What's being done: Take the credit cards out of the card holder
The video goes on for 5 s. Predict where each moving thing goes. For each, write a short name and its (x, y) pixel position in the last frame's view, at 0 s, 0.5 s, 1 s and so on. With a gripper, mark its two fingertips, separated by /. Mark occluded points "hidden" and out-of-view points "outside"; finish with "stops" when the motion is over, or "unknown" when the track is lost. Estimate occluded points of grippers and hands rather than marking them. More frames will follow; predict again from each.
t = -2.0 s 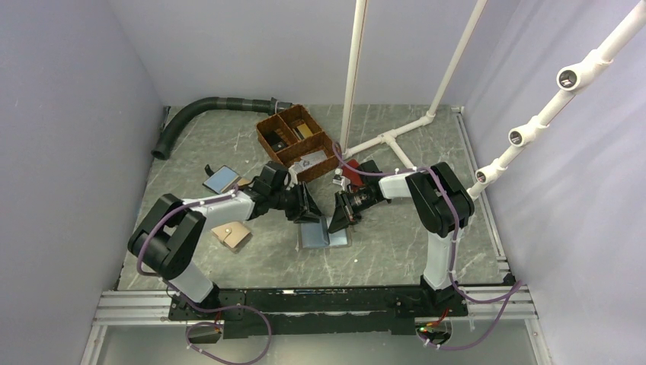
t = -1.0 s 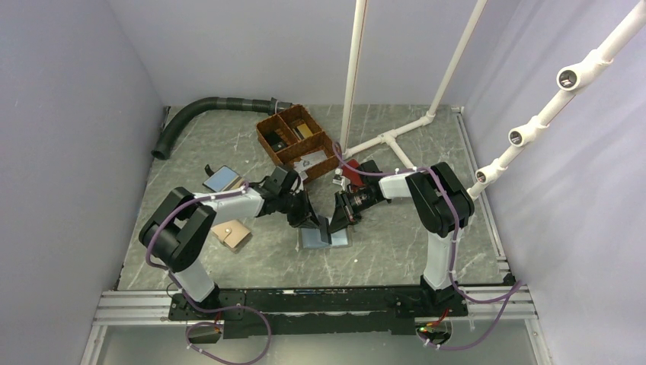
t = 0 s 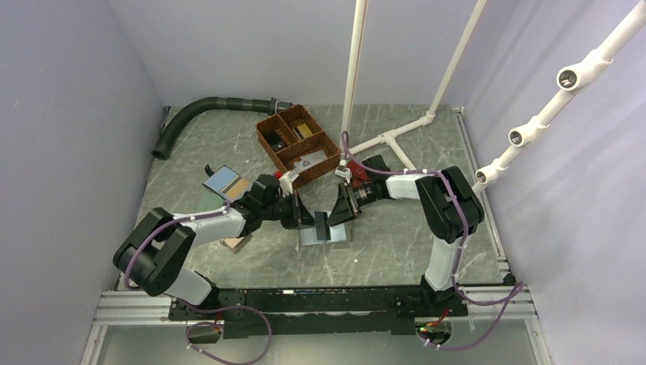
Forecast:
blue-sleeved card holder: (324, 232) (325, 225) (324, 221) (322, 218) (325, 215) (326, 214) (319, 220) (308, 228) (304, 232) stops
black credit card: (322, 226) (323, 218) (322, 216) (320, 214) (322, 212) (323, 212) (325, 215) (329, 218) stops
robot's left gripper: (318, 223)/(318, 223) (319, 216)/(319, 216) (318, 214)/(318, 214) (314, 213)/(314, 213) (317, 209)/(317, 209) (317, 210)/(317, 210) (311, 214)/(311, 214) (304, 226)/(304, 226) (283, 226)/(292, 221) (275, 208)/(291, 202) (309, 203)/(320, 204)
robot's right gripper: (327, 222)/(330, 224) (327, 219)/(328, 220) (327, 218)/(328, 219) (328, 219)/(330, 220) (327, 216)/(329, 217) (329, 215)/(329, 215) (331, 219)/(331, 219) (335, 224)/(335, 224) stops

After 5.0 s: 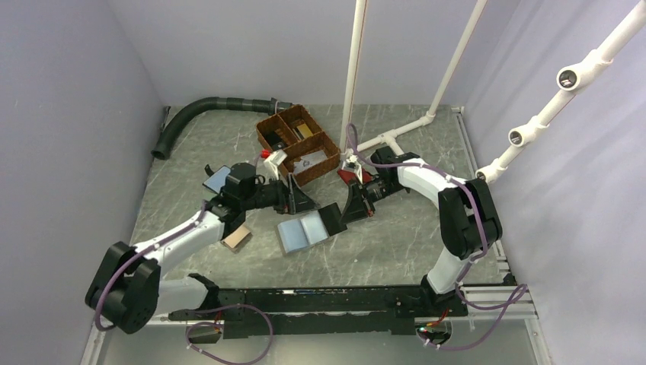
black credit card: (332, 219) (330, 218) (323, 209) (287, 170) (272, 147) (266, 131) (269, 128) (272, 129) (274, 132) (275, 136) (275, 139)
robot's left gripper: (308, 204)/(319, 205) (324, 205)/(328, 206) (322, 204)/(322, 204) (282, 160)/(282, 160) (264, 137)/(264, 137) (262, 120)/(262, 120) (266, 118)/(266, 118) (272, 121)/(272, 121) (276, 122)/(276, 122) (259, 114)/(270, 112) (224, 140)/(247, 129)
robot's right gripper: (339, 223)/(339, 223) (337, 221)/(337, 221) (339, 222)/(337, 219) (345, 210)/(345, 201) (349, 200)/(349, 190) (349, 200)/(350, 190) (348, 200)/(349, 191) (348, 201)/(349, 192) (348, 202)/(349, 193) (349, 200)/(349, 191) (346, 213)/(346, 202)

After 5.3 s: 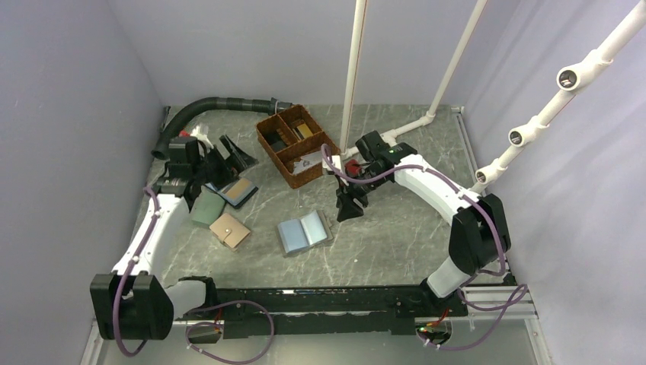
robot's left gripper: (239, 176)/(256, 161) (261, 217)/(268, 206) (279, 233)/(286, 224) (286, 237)/(295, 227) (290, 236)/(298, 228) (296, 232)/(302, 225) (291, 228)/(300, 220) (286, 233)/(296, 225) (287, 237)/(297, 228) (294, 233)/(299, 228) (296, 230)/(302, 225)
robot's right gripper: (337, 220)/(337, 208) (321, 228)/(321, 226) (313, 235)/(313, 235) stops

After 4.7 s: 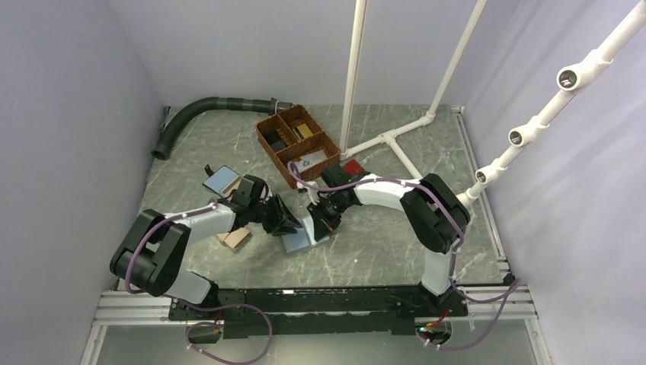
robot's left gripper: (296, 230)/(301, 226) (289, 231)/(299, 223) (286, 237)/(297, 228) (291, 235)/(300, 227) (295, 230)/(303, 223) (301, 225)/(306, 219) (307, 226)/(312, 220) (317, 224)/(323, 218) (317, 226)/(324, 219) (303, 218)/(313, 211) (292, 229)/(304, 221)
robot's right gripper: (316, 239)/(316, 239) (315, 237)/(315, 237) (314, 236)/(314, 236) (314, 238)/(314, 238) (315, 239)/(315, 239) (315, 237)/(315, 237) (318, 232)/(319, 229) (318, 226)/(320, 223) (318, 230)/(319, 229) stops

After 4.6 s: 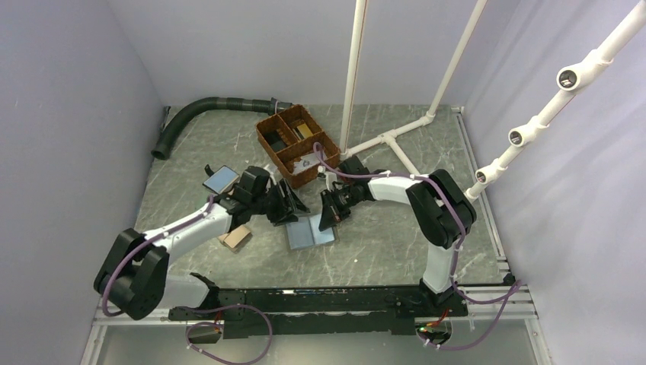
robot's left gripper: (298, 218)/(309, 211) (291, 232)/(303, 223) (293, 235)/(304, 227) (300, 228)/(309, 221) (308, 222)/(312, 219) (313, 220)/(318, 216) (315, 223)/(321, 217) (314, 223)/(321, 217) (312, 221)/(320, 214) stops

